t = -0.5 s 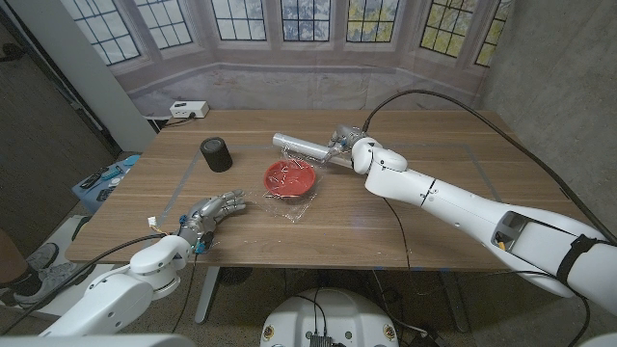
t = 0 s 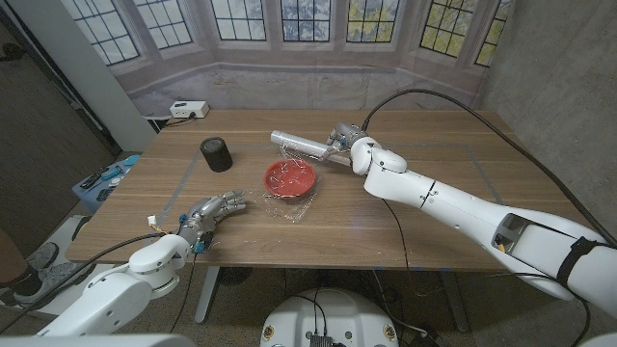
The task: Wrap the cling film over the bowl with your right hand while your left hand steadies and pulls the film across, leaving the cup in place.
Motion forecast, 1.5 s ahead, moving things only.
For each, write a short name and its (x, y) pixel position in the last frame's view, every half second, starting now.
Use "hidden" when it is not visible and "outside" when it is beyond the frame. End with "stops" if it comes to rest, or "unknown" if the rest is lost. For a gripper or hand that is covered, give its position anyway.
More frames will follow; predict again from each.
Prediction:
robot's left hand: (245, 207) (246, 206) (245, 195) (243, 189)

